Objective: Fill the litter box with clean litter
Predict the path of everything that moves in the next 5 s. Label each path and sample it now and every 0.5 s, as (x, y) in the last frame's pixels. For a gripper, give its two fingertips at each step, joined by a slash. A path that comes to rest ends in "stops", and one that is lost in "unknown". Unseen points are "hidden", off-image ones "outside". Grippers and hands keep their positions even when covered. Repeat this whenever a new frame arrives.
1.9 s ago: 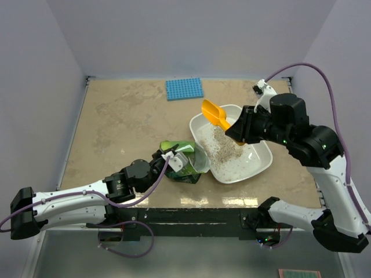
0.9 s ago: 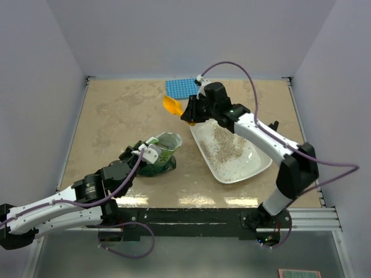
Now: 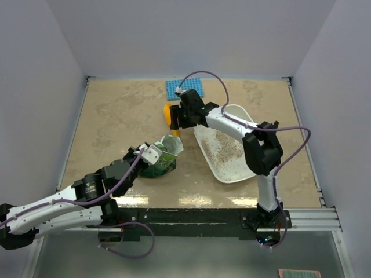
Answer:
orange plastic scoop: (172, 119) (179, 121) (179, 121) (176, 121) stops
green litter bag: (161, 158) (175, 165) (184, 173) (183, 174) (182, 174) (183, 174) (184, 172) (195, 161) (196, 148) (186, 154) (188, 166)
white litter box: (231, 144) (231, 144) (231, 144) (229, 139) (222, 128) (224, 115) (234, 108) stops
robot's left gripper: (147, 144)/(147, 144) (160, 149)/(160, 149) (174, 156)/(174, 156) (173, 159)/(173, 159) (172, 161)/(172, 161) (174, 160)/(174, 160) (175, 154)/(175, 154) (198, 137)/(198, 137) (180, 128)/(180, 128) (181, 142)/(181, 142) (182, 149)/(182, 149)
robot's right gripper: (172, 127)/(183, 125) (215, 109)/(230, 108) (251, 125)/(267, 128) (246, 127)/(260, 127) (249, 126)/(250, 126) (253, 120)/(254, 120) (255, 107)/(268, 114) (240, 88)/(261, 89) (230, 112)/(247, 106) (218, 125)/(227, 111) (214, 147)/(216, 126)

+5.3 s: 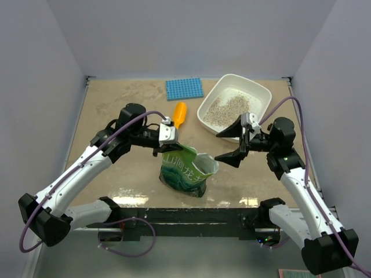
robot's left gripper: (183, 148)/(183, 148) (181, 145)/(181, 145) (180, 143)/(180, 143) (180, 143)/(180, 143) (180, 143)/(180, 143) (179, 142)/(179, 142) (179, 142)/(179, 142) (174, 137)/(177, 147) (174, 149)/(178, 163) (178, 156)/(178, 156) (175, 161)/(175, 161)
robot's right gripper: (215, 157)/(216, 135) (216, 159)/(219, 140) (210, 166)/(213, 150) (204, 169)/(208, 152) (196, 169)/(201, 154) (202, 161)/(206, 155) (206, 162)/(206, 162) (208, 167)/(208, 167) (208, 170)/(208, 170) (210, 172)/(210, 172) (208, 172)/(210, 169)

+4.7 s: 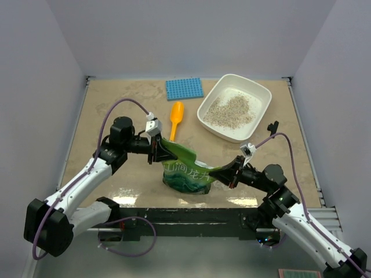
green litter bag: (186, 169) (186, 170) (185, 171) (185, 169) (185, 169) (185, 171) (185, 176) (185, 182) (185, 182) (185, 178) (185, 178)
robot's left gripper: (177, 157)/(177, 157) (175, 163)/(175, 163) (175, 164)/(175, 164) (176, 162)/(176, 162) (176, 162)/(176, 162) (173, 167)/(173, 167) (170, 181)/(170, 181) (168, 186)/(168, 186) (169, 184)/(169, 184) (171, 178)/(171, 178) (171, 178)/(171, 178)
robot's right gripper: (209, 172)/(210, 172) (208, 171)/(210, 167) (210, 177)/(212, 168) (208, 179)/(211, 170) (208, 173)/(208, 173) (212, 178)/(212, 178) (213, 184)/(213, 184) (215, 166)/(220, 165) (203, 163)/(207, 154) (181, 190)/(184, 178) (184, 192)/(187, 180)

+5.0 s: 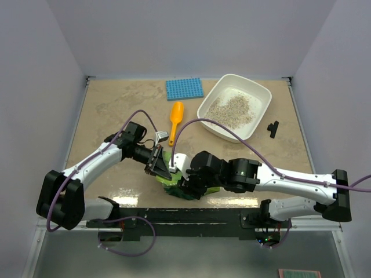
green litter bag: (185, 178) (185, 178) (185, 178) (186, 177) (188, 175) (189, 175) (190, 178) (189, 181) (183, 178) (174, 166) (178, 147)
robot's left gripper: (171, 178)/(171, 178) (171, 178)/(171, 178) (171, 178)/(172, 178) (163, 152)/(165, 154) (170, 165)/(171, 174) (175, 160)/(176, 175) (184, 171)/(183, 186) (185, 177)/(185, 178) (177, 169)/(177, 169) (171, 157)/(171, 157) (175, 138)/(175, 138)
robot's right gripper: (184, 191)/(188, 180) (186, 188)/(189, 181) (190, 187)/(190, 187) (194, 191)/(194, 190) (195, 180)/(195, 180) (195, 182)/(196, 182) (196, 183)/(196, 182) (198, 184)/(198, 184) (195, 177)/(202, 169) (194, 154)/(210, 134) (210, 151)/(227, 129)

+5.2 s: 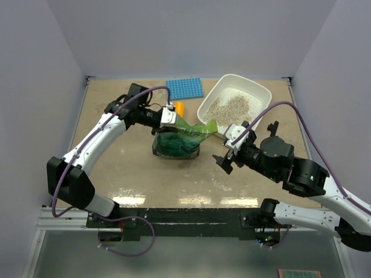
green litter bag: (180, 138) (182, 148) (180, 154) (181, 155) (181, 155) (182, 155) (183, 155) (184, 156) (185, 158) stops
robot's left gripper: (179, 130)/(179, 130) (178, 149)/(178, 149) (178, 151)/(178, 151) (179, 152)/(179, 152) (179, 152)/(179, 152) (179, 152)/(179, 152) (179, 151)/(179, 151) (179, 145)/(179, 145) (180, 154)/(180, 154) stops
robot's right gripper: (213, 154)/(228, 131) (208, 165)/(214, 141) (208, 166)/(209, 147) (200, 166)/(199, 154) (199, 159)/(199, 148) (200, 161)/(200, 151) (202, 155)/(202, 155) (204, 143)/(204, 143) (205, 154)/(205, 153) (232, 110)/(248, 103) (282, 122)/(295, 125)

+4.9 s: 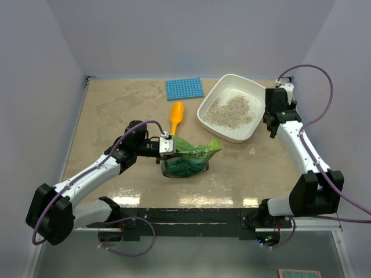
black bag clip: (273, 129) (273, 129) (273, 129) (273, 129) (273, 129) (274, 128) (265, 116) (247, 98) (223, 118) (209, 134) (197, 136)
robot's left gripper: (183, 155)/(183, 155) (183, 155)/(183, 155) (183, 155)/(183, 155) (183, 155)/(183, 155) (183, 155)/(183, 155) (183, 155)/(183, 156) (184, 155)/(184, 155) (185, 142)/(185, 145) (191, 129)/(191, 135) (195, 138)/(193, 144) (195, 141)/(192, 146)
robot's right gripper: (275, 119)/(289, 121) (279, 128)/(291, 133) (271, 127)/(280, 131) (269, 123)/(278, 127) (270, 125)/(275, 127) (277, 123)/(277, 123) (286, 105)/(286, 105) (252, 96)/(252, 96) (224, 121)/(224, 121) (218, 131)/(218, 131) (204, 131)/(204, 131)

